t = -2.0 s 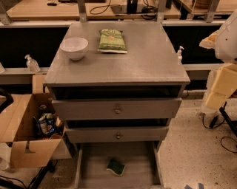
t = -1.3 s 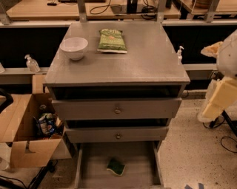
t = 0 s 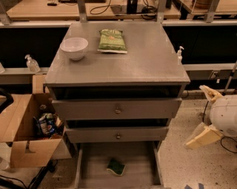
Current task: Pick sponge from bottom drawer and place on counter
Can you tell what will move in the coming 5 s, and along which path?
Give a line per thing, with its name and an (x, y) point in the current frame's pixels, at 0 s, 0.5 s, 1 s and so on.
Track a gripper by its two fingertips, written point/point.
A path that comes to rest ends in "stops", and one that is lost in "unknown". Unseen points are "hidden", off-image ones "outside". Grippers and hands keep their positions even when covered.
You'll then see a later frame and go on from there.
robot gripper with yellow fingers: (200, 87)/(187, 146) (195, 92)/(180, 149) (179, 109)/(161, 157) (169, 120)/(146, 160) (161, 130)/(140, 165) (157, 133)/(137, 167) (153, 137)/(133, 170) (147, 144)/(129, 175) (142, 151)/(125, 179) (139, 150)/(122, 179) (131, 149)/(117, 178)

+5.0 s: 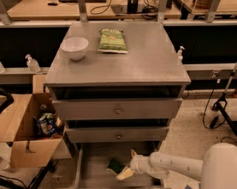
green and yellow sponge: (116, 167) (116, 167) (116, 167) (116, 167) (116, 167) (115, 167) (115, 168) (115, 170) (126, 165) (142, 157) (153, 150)
robot gripper with yellow fingers: (131, 149)/(117, 178) (127, 151)/(114, 178) (124, 152)/(112, 180) (122, 155)/(110, 181) (119, 157)/(107, 183) (117, 160)/(108, 178) (116, 161)/(110, 173) (116, 162)/(110, 174) (126, 157)/(121, 169) (142, 149)/(137, 161) (153, 142)/(149, 155)

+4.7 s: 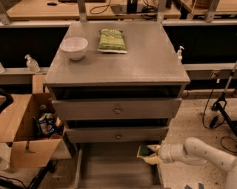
green and yellow sponge: (147, 154) (157, 149) (166, 143) (174, 136) (183, 118) (195, 93) (194, 70) (184, 52) (168, 37) (167, 40) (166, 43)
robot gripper with yellow fingers: (147, 146)/(142, 158) (156, 140)/(152, 154) (165, 134)/(162, 149) (173, 127)/(170, 142) (181, 108)/(179, 123) (193, 83)/(190, 97) (193, 60)/(188, 75) (184, 42)/(179, 56) (171, 28)/(163, 41) (171, 32)/(162, 43) (170, 35)/(161, 45)

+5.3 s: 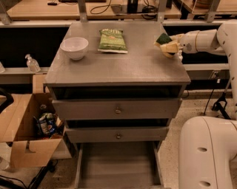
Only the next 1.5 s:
green and yellow sponge: (166, 45) (164, 45) (162, 47) (160, 49)
robot gripper with yellow fingers: (169, 37)/(160, 47) (168, 38)/(159, 47) (169, 37)/(156, 51) (170, 36)/(154, 55)

